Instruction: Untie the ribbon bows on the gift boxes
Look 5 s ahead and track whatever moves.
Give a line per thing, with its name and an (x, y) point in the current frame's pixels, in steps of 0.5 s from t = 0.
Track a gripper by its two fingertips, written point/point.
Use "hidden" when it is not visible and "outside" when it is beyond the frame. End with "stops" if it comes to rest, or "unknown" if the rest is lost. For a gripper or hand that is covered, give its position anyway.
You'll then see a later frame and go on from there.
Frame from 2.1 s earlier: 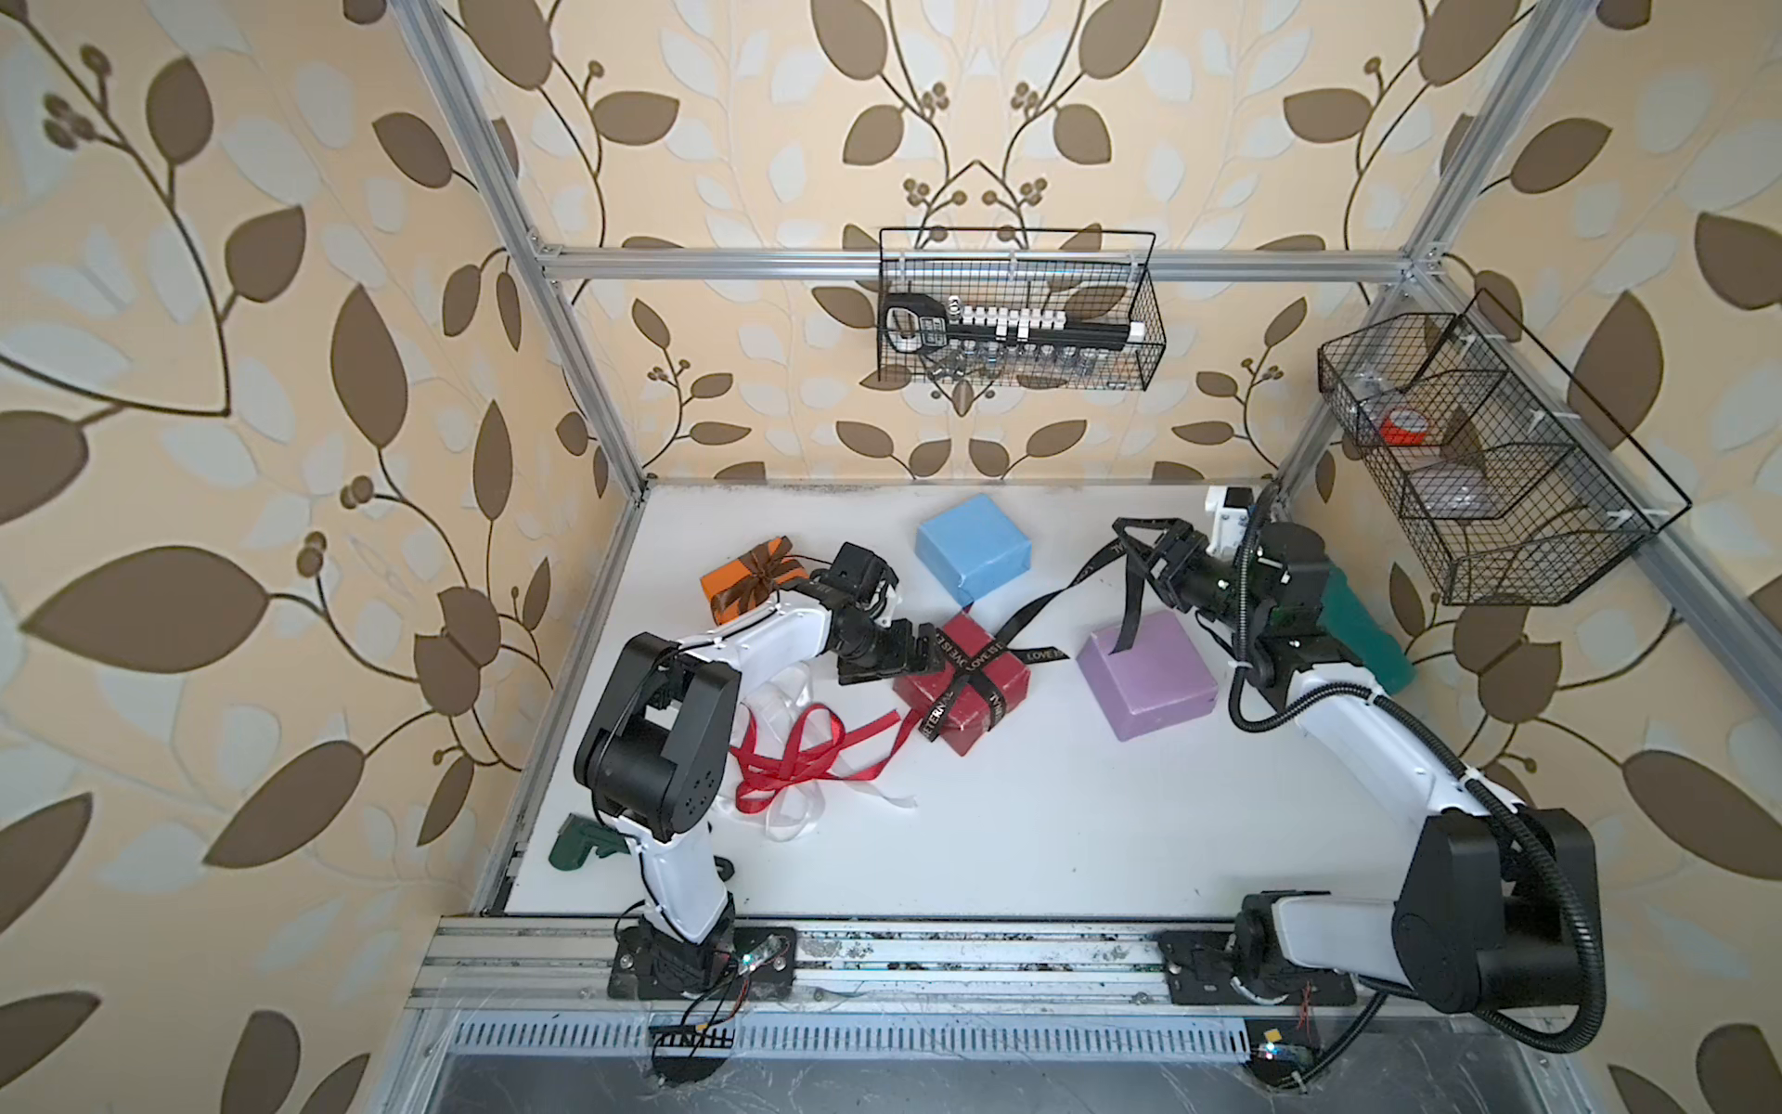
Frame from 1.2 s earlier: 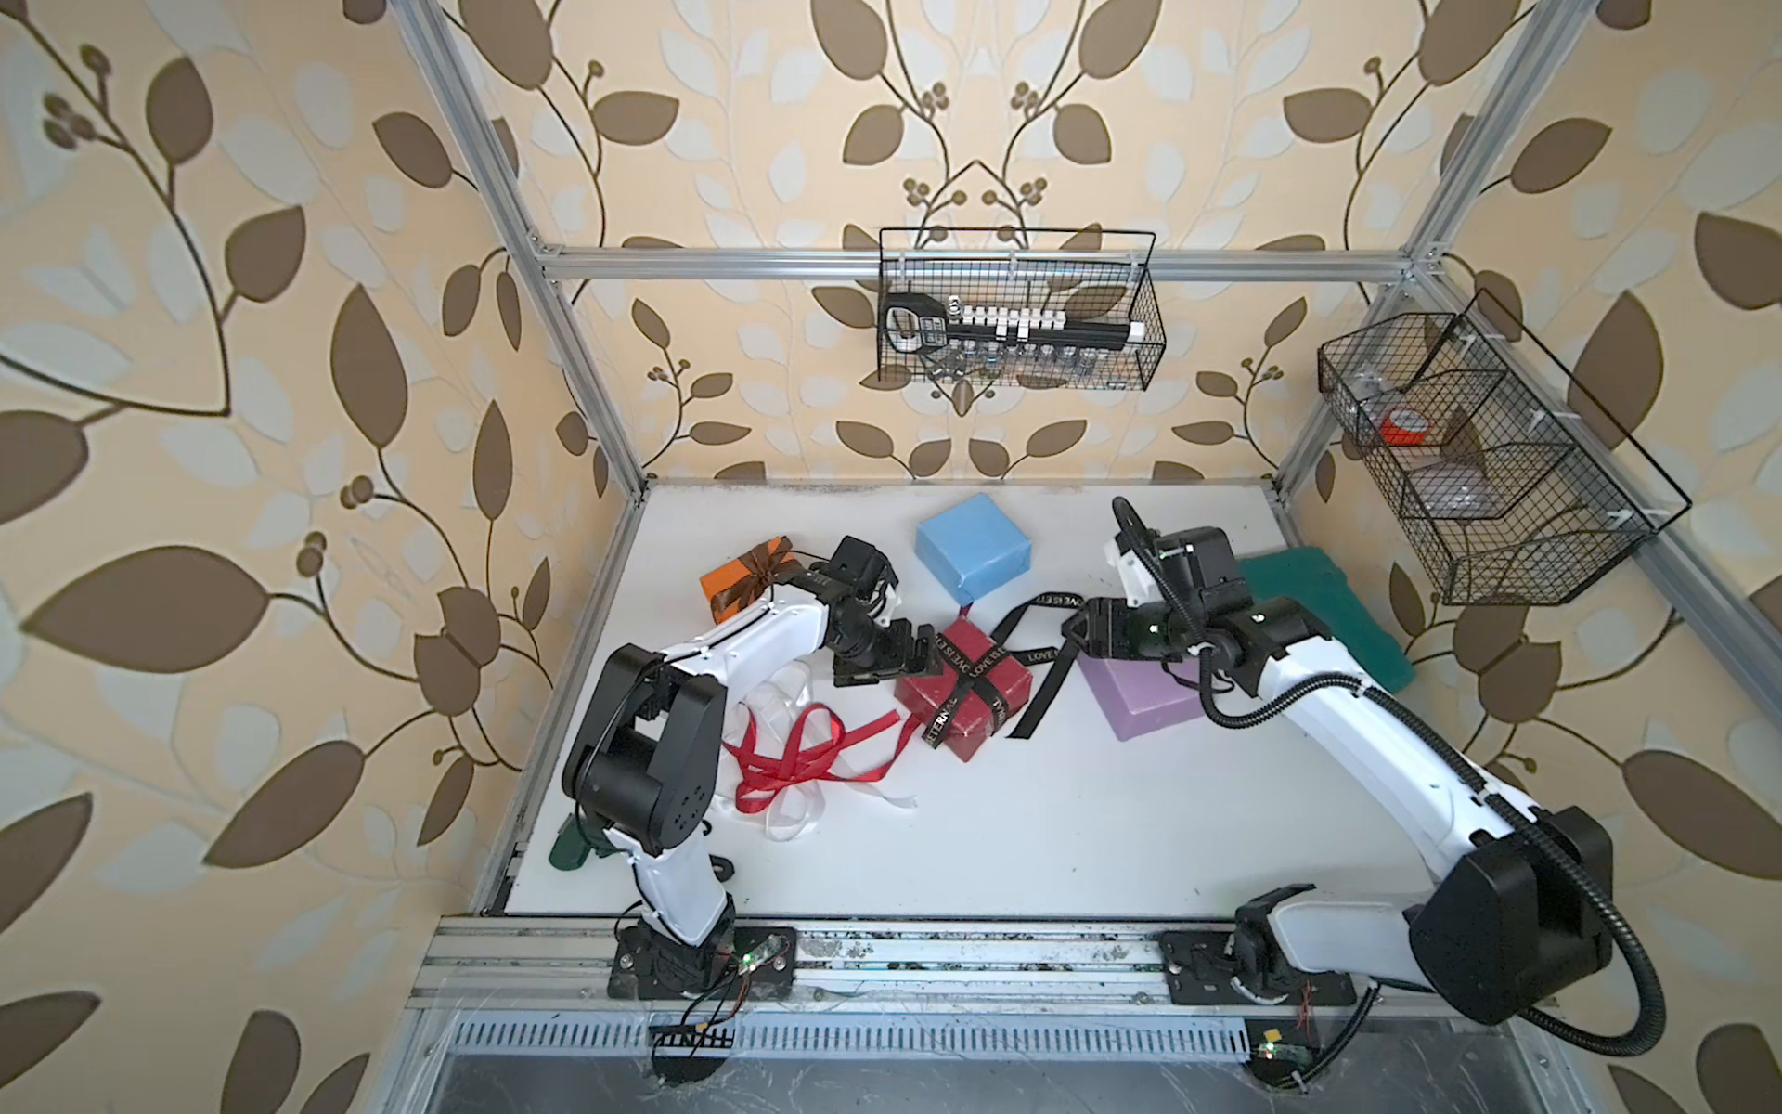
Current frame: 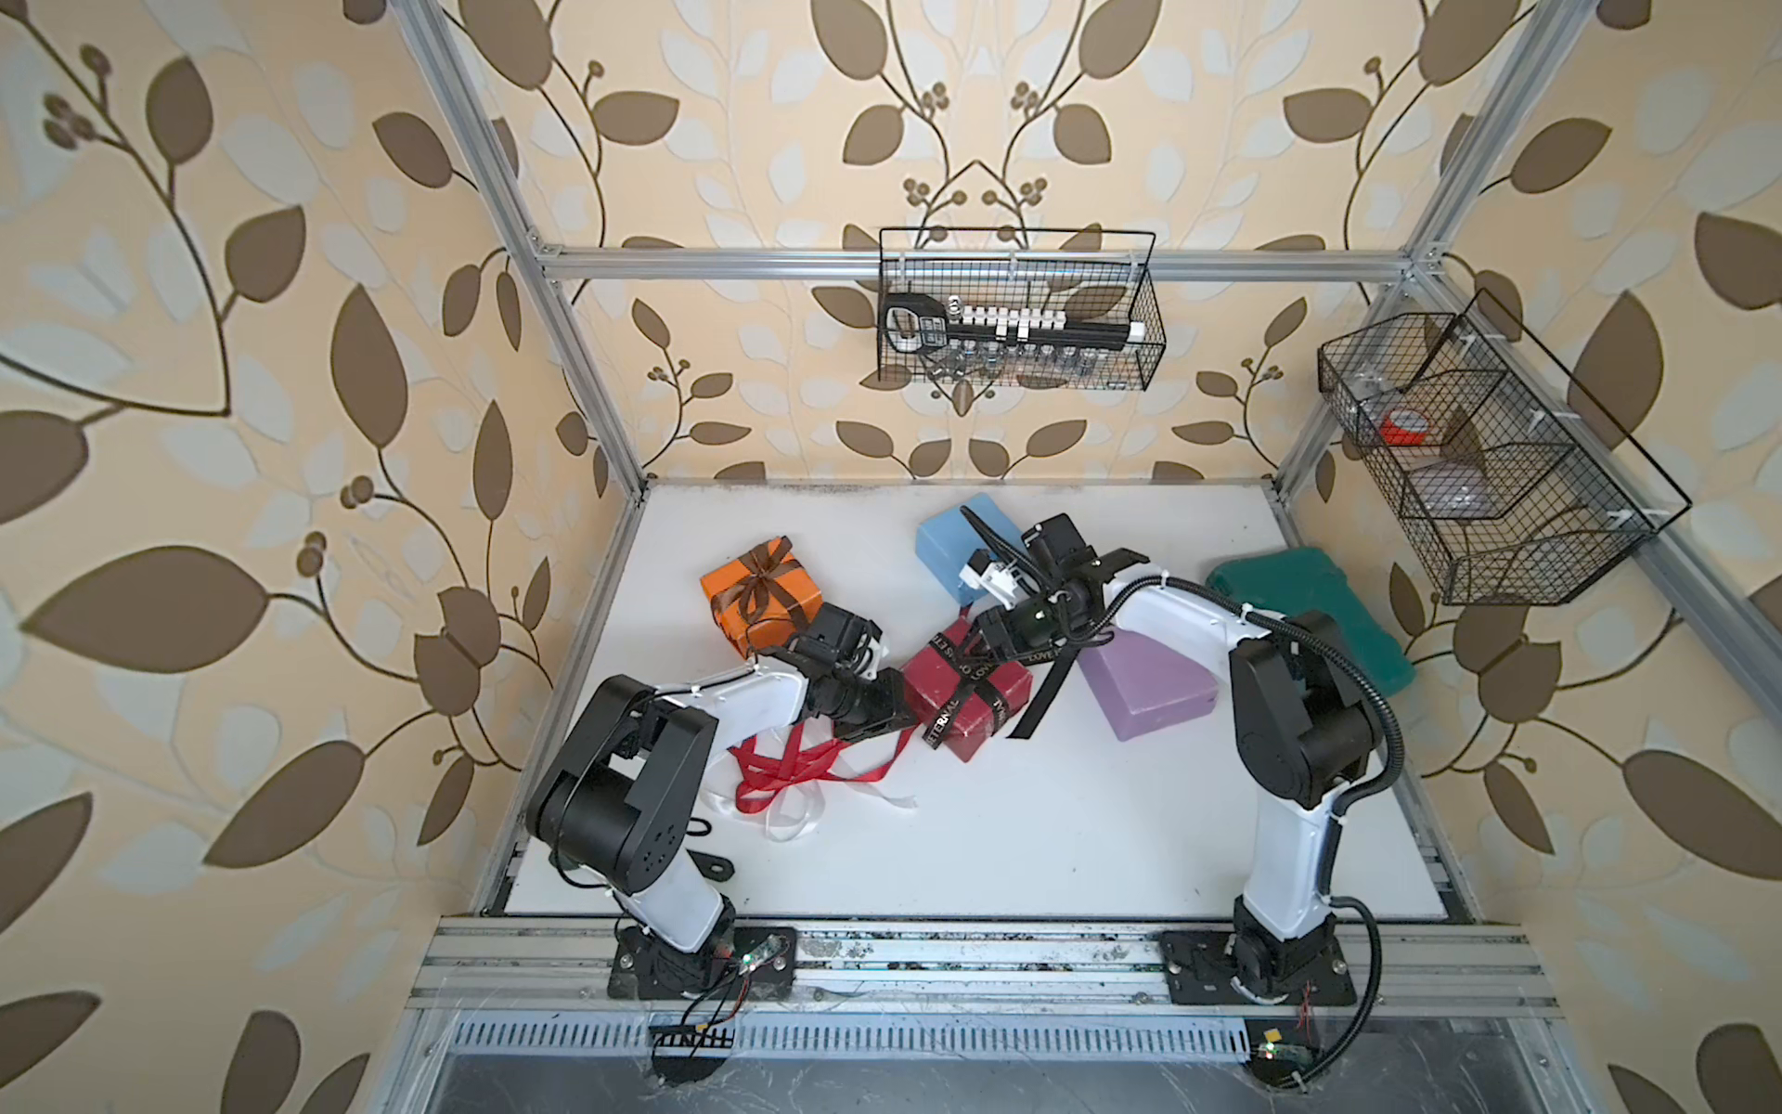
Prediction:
dark red gift box: (966, 685) (972, 688) (980, 698) (986, 693) (993, 685) (1000, 676) (1015, 664) (1025, 654) (1023, 656) stops
black printed ribbon: (988, 671) (988, 682) (994, 693) (1000, 687) (1009, 672) (1017, 656) (1027, 619) (1039, 579) (1033, 589) (1019, 629) (1015, 638)
robot's left gripper: (913, 721)/(915, 721) (923, 711)/(925, 710) (929, 703)/(930, 702) (926, 706)/(928, 705) (927, 703)/(928, 702) (922, 682)/(936, 678) (902, 674)/(958, 658) (905, 654)/(961, 640) (904, 655)/(960, 640) (913, 604)/(968, 597) (995, 554)/(1045, 586)
robot's right gripper: (955, 659)/(972, 656) (939, 682)/(953, 680) (946, 668)/(947, 668) (970, 630)/(971, 631) (996, 593)/(996, 593) (1028, 524)/(1028, 524) (1073, 471)/(1073, 472) (1103, 419)/(1103, 419) (1087, 434)/(1087, 434) (1052, 508)/(1052, 508) (1035, 522)/(1036, 522)

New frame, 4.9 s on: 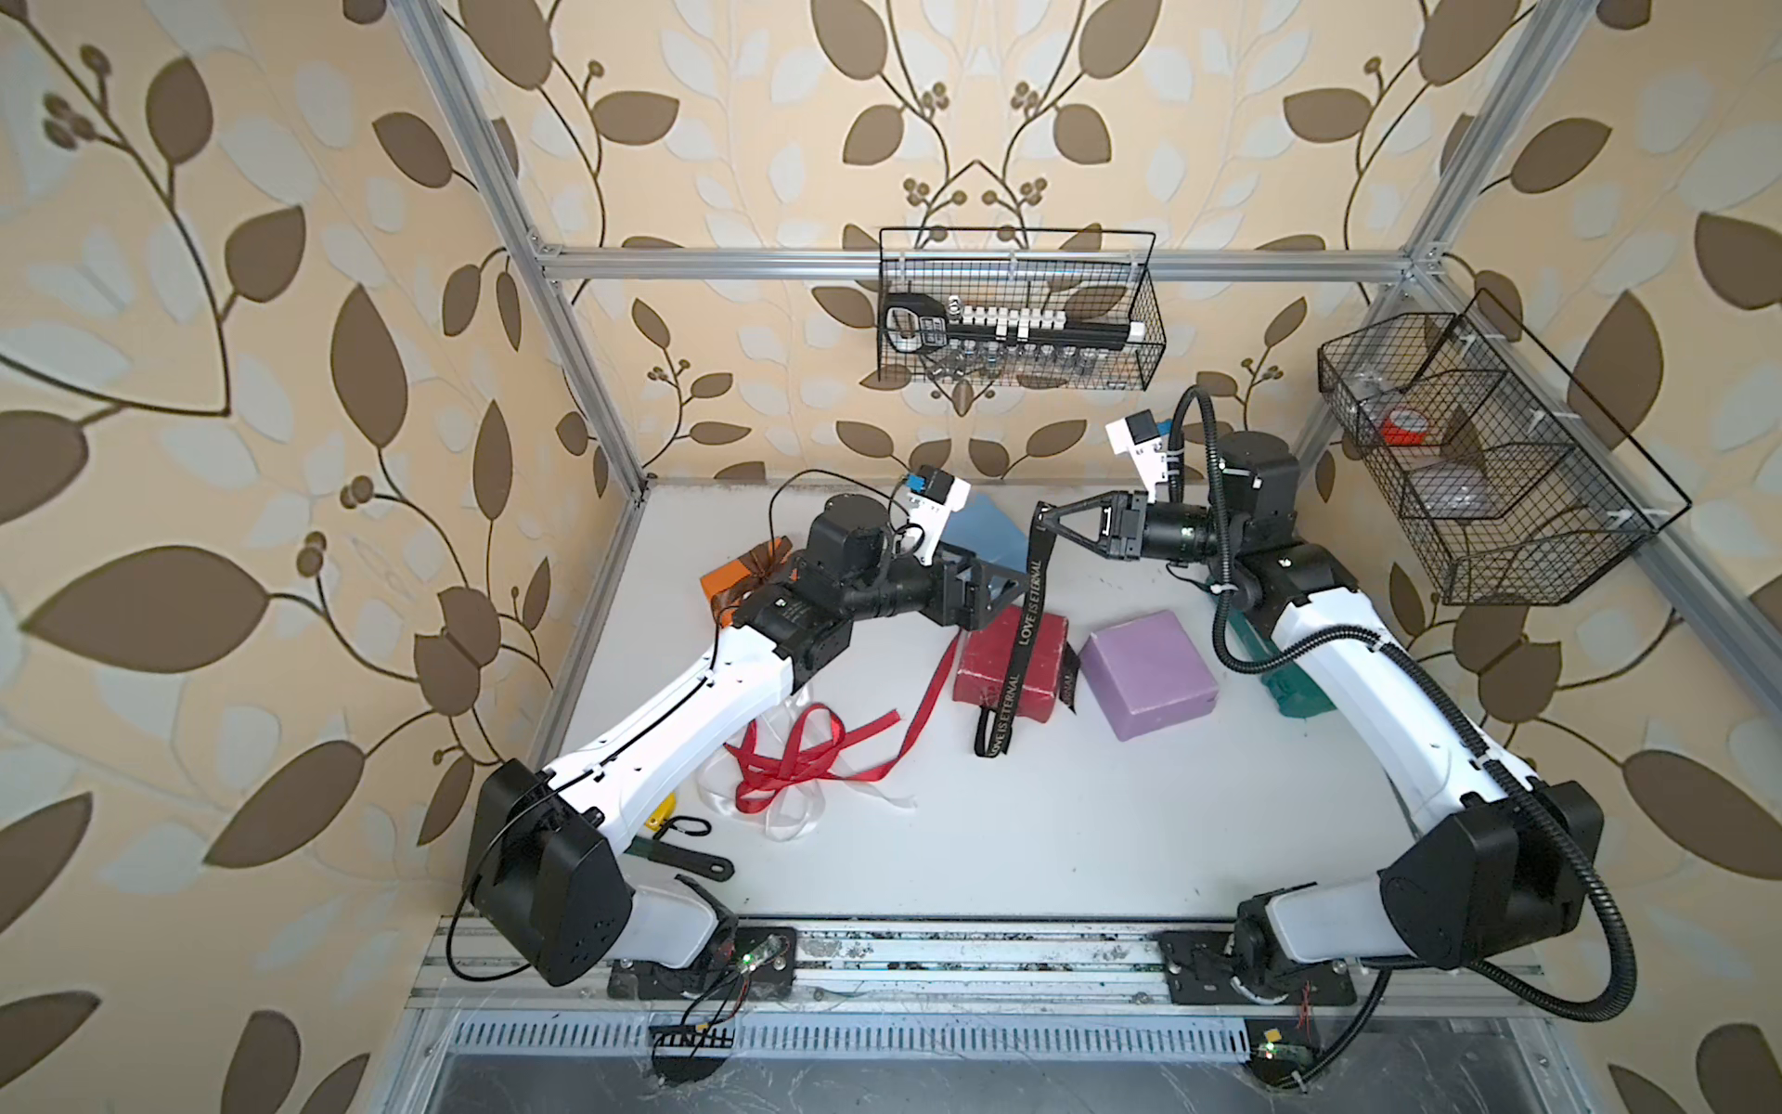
black printed ribbon: (1016, 638) (1011, 641) (1005, 643) (1000, 643) (993, 650) (994, 663) (991, 663) (944, 641) (892, 607) (849, 584) (856, 645)
robot's left gripper: (976, 558)/(1027, 581) (1013, 537)/(1064, 573) (1048, 540)/(1058, 547) (1043, 560)/(1045, 561) (1025, 560)/(1027, 561) (1032, 599)/(1034, 600) (1026, 587)/(1027, 587) (911, 518)/(912, 518) (814, 471)/(815, 470) (739, 462)/(741, 462) (742, 535)/(744, 534)
robot's right gripper: (1043, 518)/(1043, 518) (1035, 525)/(1036, 525) (1038, 528)/(1038, 529) (1051, 538)/(1063, 544) (1061, 627)/(1088, 637) (1025, 667)/(1056, 676) (1027, 653)/(1061, 664) (1027, 646)/(1060, 658) (1029, 640)/(1064, 651) (1036, 634)/(1071, 646) (1074, 613)/(1110, 625)

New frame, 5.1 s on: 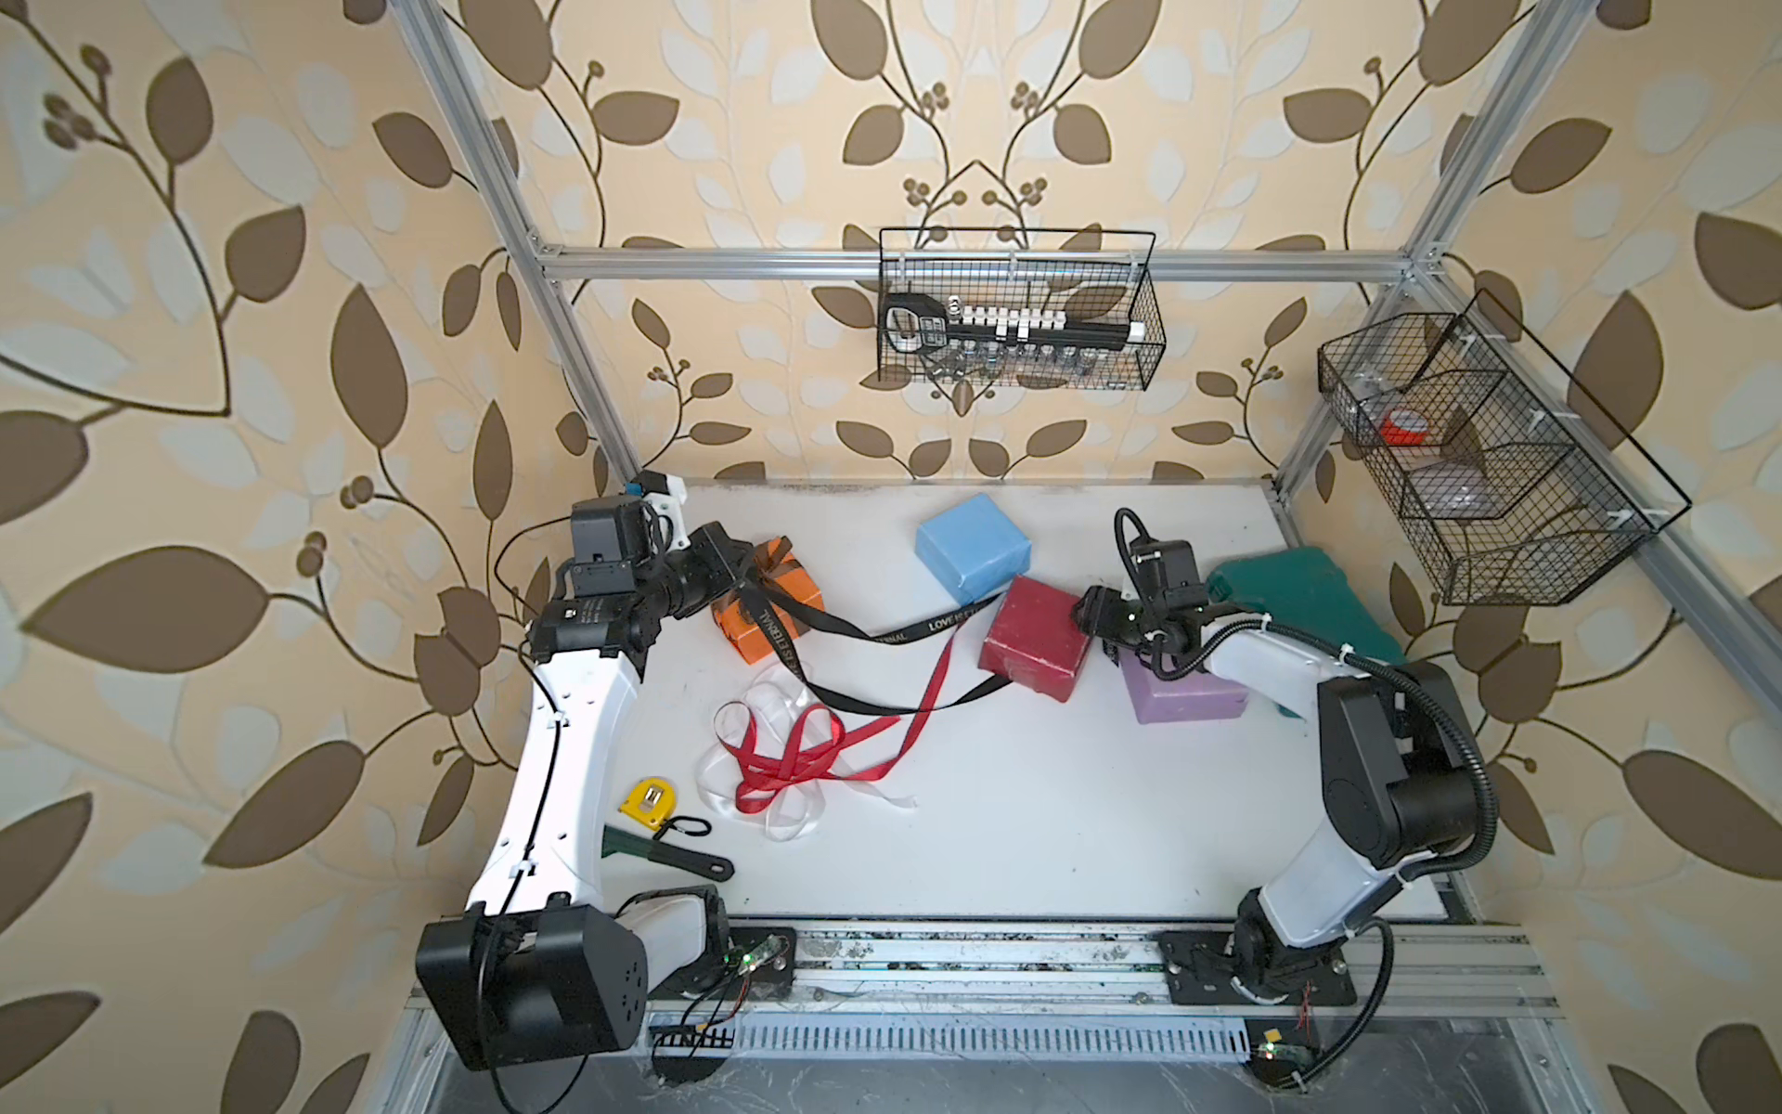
dark red gift box: (1036, 638) (1036, 638) (1036, 638) (1036, 638) (1036, 638) (1036, 638) (1036, 638) (1036, 638) (1016, 644) (956, 662) (947, 668)
black printed ribbon: (858, 654) (870, 675) (875, 712) (875, 713) (872, 716) (872, 716) (873, 713) (874, 709) (865, 710) (837, 718) (828, 726)
robot's left gripper: (750, 549)/(752, 547) (789, 561)/(790, 560) (828, 671)/(830, 671) (785, 723)/(850, 708) (851, 656)/(916, 675) (907, 690)/(958, 731) (901, 667)/(949, 709) (919, 665)/(940, 683) (915, 697)/(917, 698) (867, 678)/(869, 678) (871, 708)/(873, 708)
robot's right gripper: (1074, 613)/(1110, 625) (967, 639)/(1013, 615) (954, 631)/(1006, 609) (1002, 607)/(1057, 604) (1011, 615)/(1066, 612) (1035, 621)/(1089, 625) (1040, 619)/(1093, 624) (1045, 616)/(1098, 623) (1053, 613)/(1106, 622) (1027, 625)/(1058, 627) (912, 676)/(958, 648)

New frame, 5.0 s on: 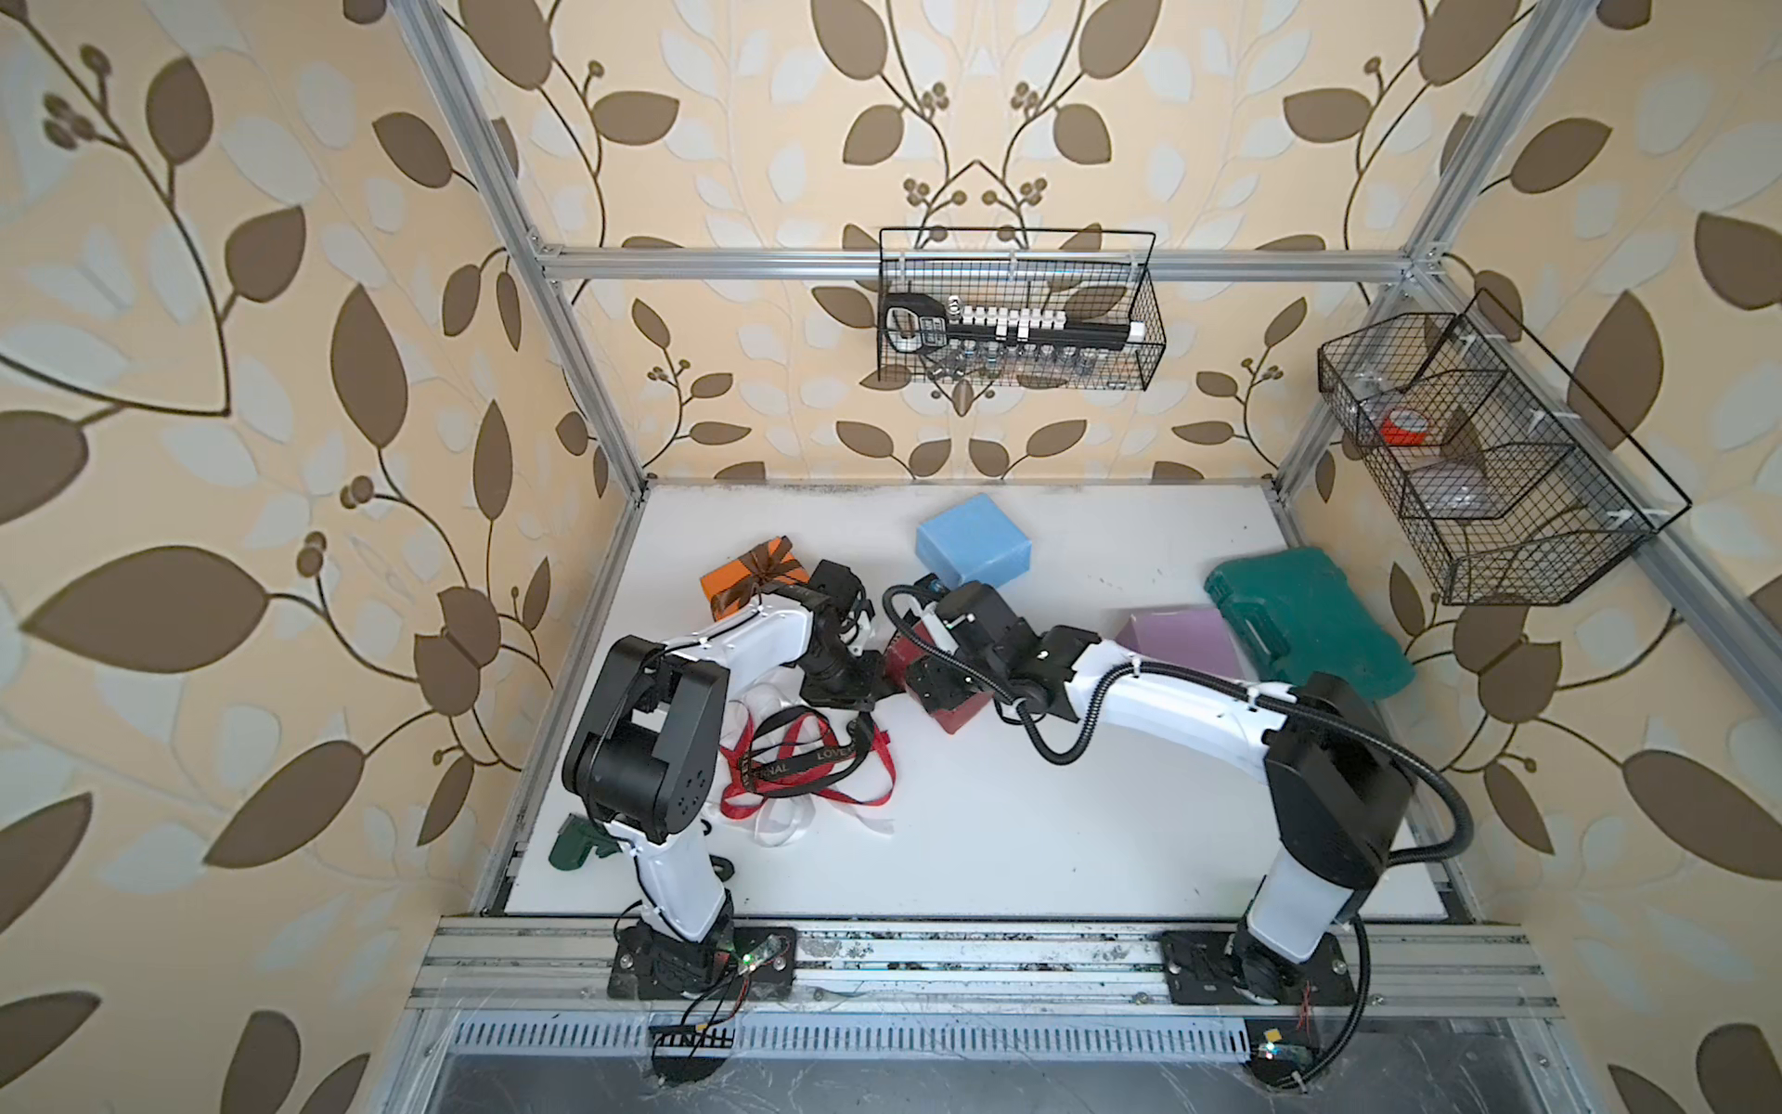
dark red gift box: (947, 668) (987, 646) (1055, 624) (1081, 611) stops
black printed ribbon: (827, 727) (834, 719) (839, 707) (828, 705) (824, 713) (824, 713) (824, 713) (825, 715) (836, 726) (863, 747) (863, 749)
orange gift box with brown bow: (760, 596) (760, 596) (762, 597) (765, 599) (766, 599) (766, 599) (769, 602) (839, 611) (922, 650) (969, 700) (972, 702)
robot's left gripper: (871, 708)/(873, 708) (866, 716)/(868, 716) (833, 686)/(835, 686) (781, 687)/(782, 686) (743, 710)/(799, 698) (729, 613)/(792, 588) (698, 605)/(748, 570) (799, 607)/(842, 580) (877, 629)/(920, 613) (926, 678)/(975, 668) (909, 647)/(965, 640)
robot's right gripper: (909, 677)/(956, 647) (936, 662)/(986, 631) (1022, 624)/(1078, 610) (1044, 605)/(1101, 596) (1005, 603)/(1070, 589) (986, 608)/(1048, 594) (989, 617)/(1048, 602) (991, 624)/(1051, 610) (999, 632)/(1060, 617) (1006, 650)/(1031, 645) (1022, 682)/(1046, 676)

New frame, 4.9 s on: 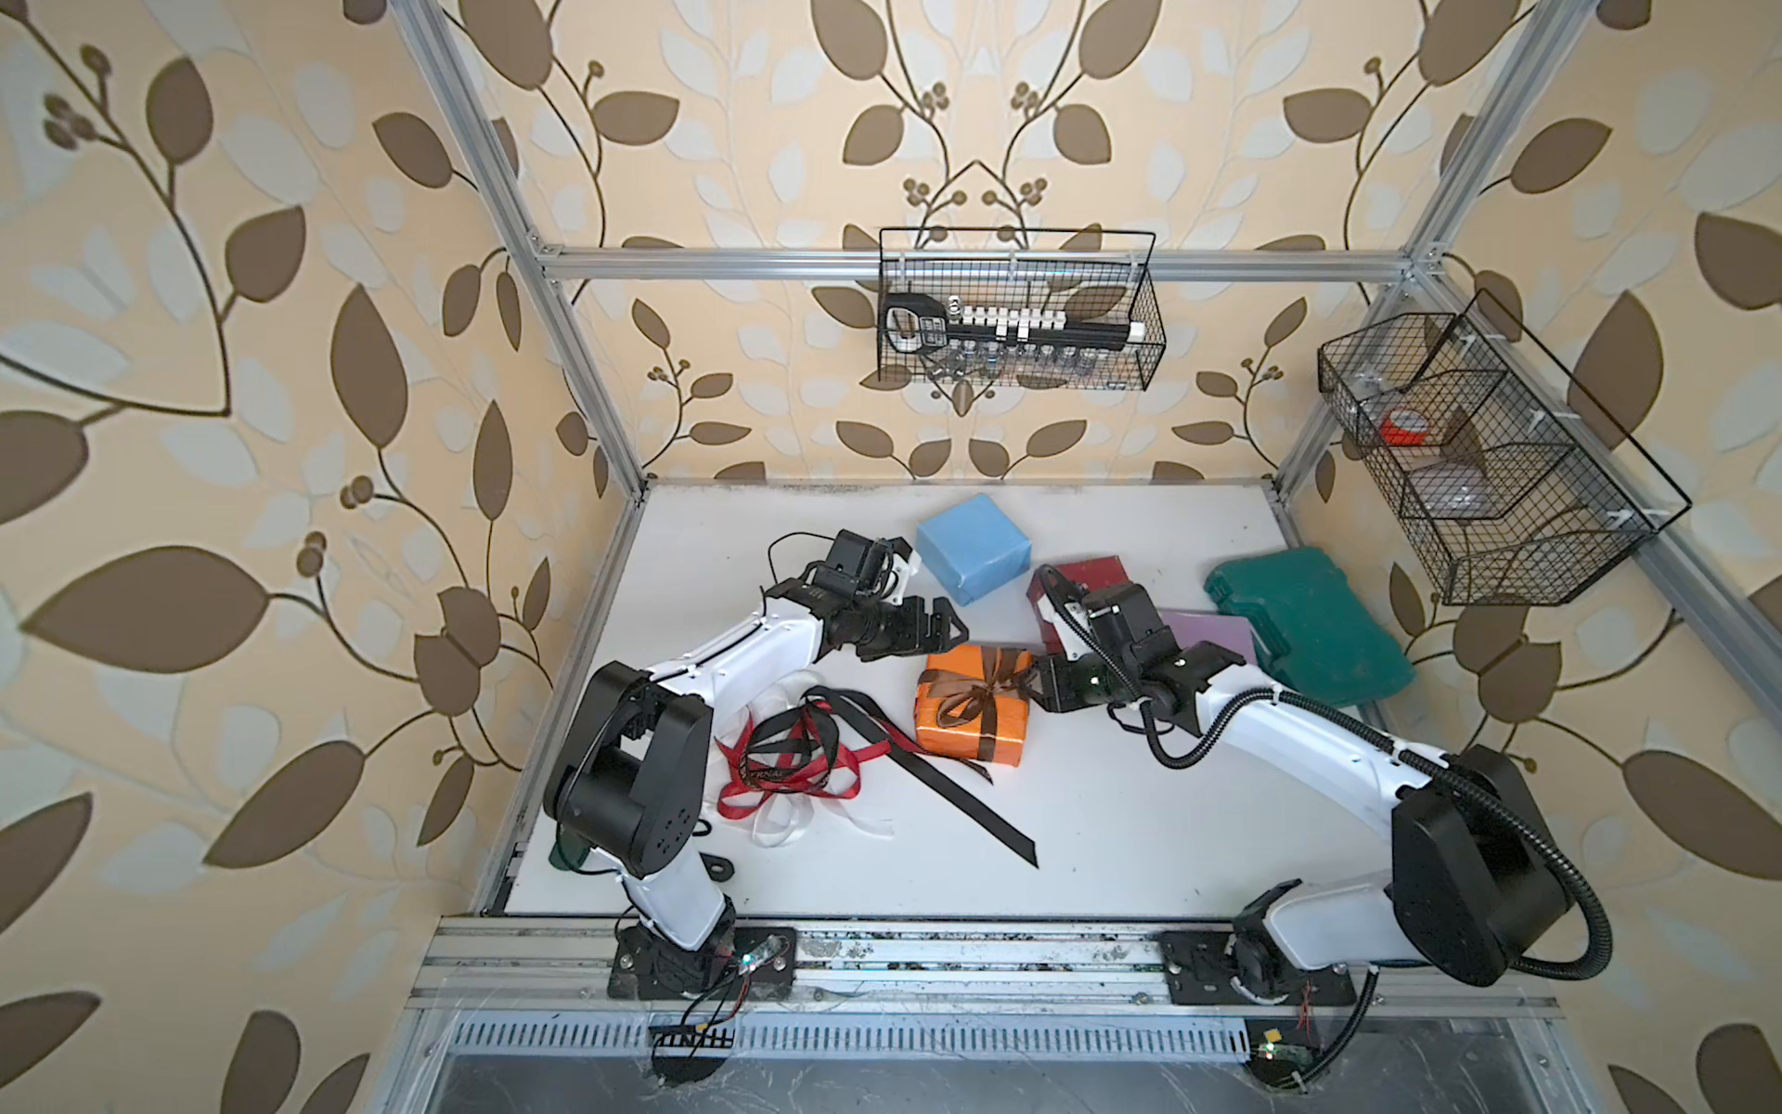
orange gift box with brown bow: (972, 702) (971, 701) (970, 698) (983, 692) (1001, 685) stops
robot's left gripper: (911, 644)/(966, 636) (896, 682)/(952, 672) (897, 678)/(953, 669) (889, 685)/(947, 675) (931, 670)/(949, 670) (969, 671)/(987, 677) (966, 676)/(985, 684) (958, 657)/(982, 666) (955, 654)/(975, 661) (963, 667)/(974, 672) (968, 671)/(969, 672)
robot's right gripper: (1019, 684)/(1044, 680) (1012, 683)/(1038, 677) (1017, 667)/(1018, 667) (1051, 646)/(1053, 646) (1051, 656)/(1052, 656) stops

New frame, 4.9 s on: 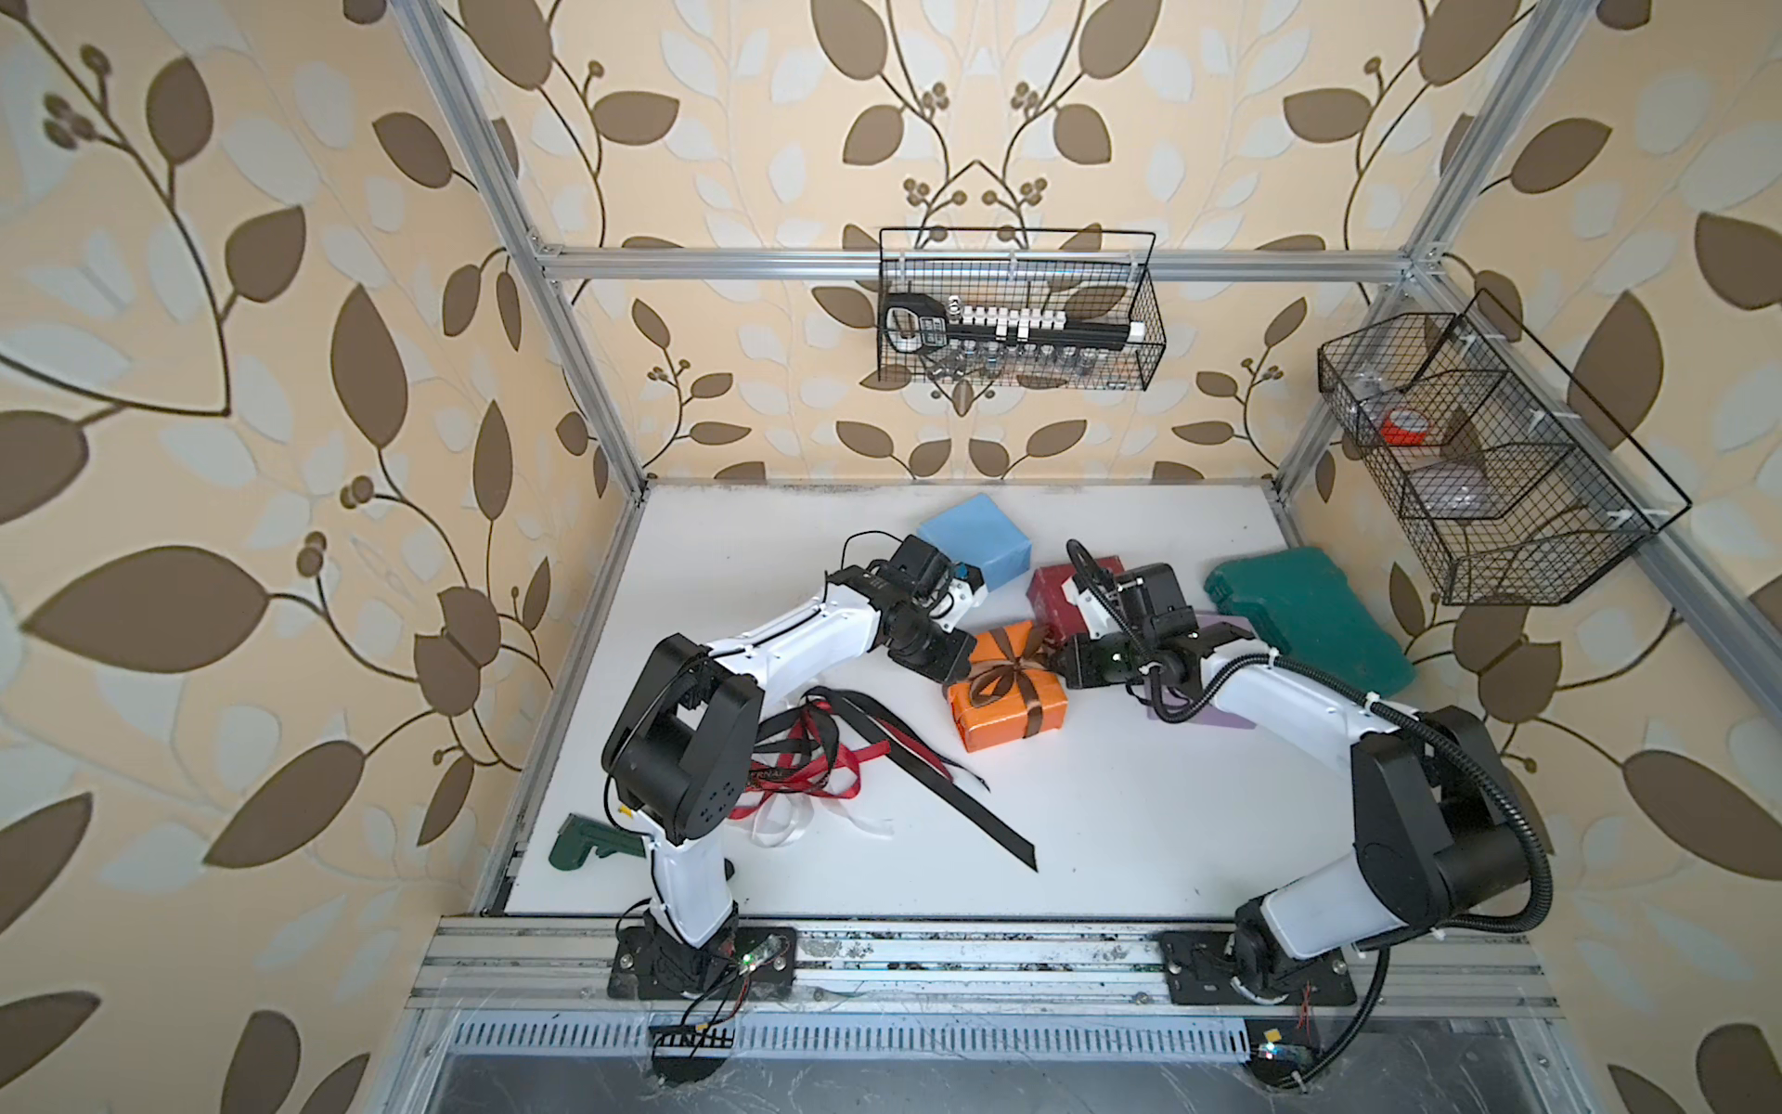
robot's left gripper: (967, 673)/(969, 673) (969, 655)/(971, 655) (963, 663)/(968, 664) (974, 654)/(976, 654) (970, 659)/(997, 665) (985, 677)/(1002, 681) (988, 679)/(1001, 681) (999, 677)/(1013, 678) (1004, 669)/(1024, 667) (1010, 663)/(1012, 663) (987, 648)/(988, 648)

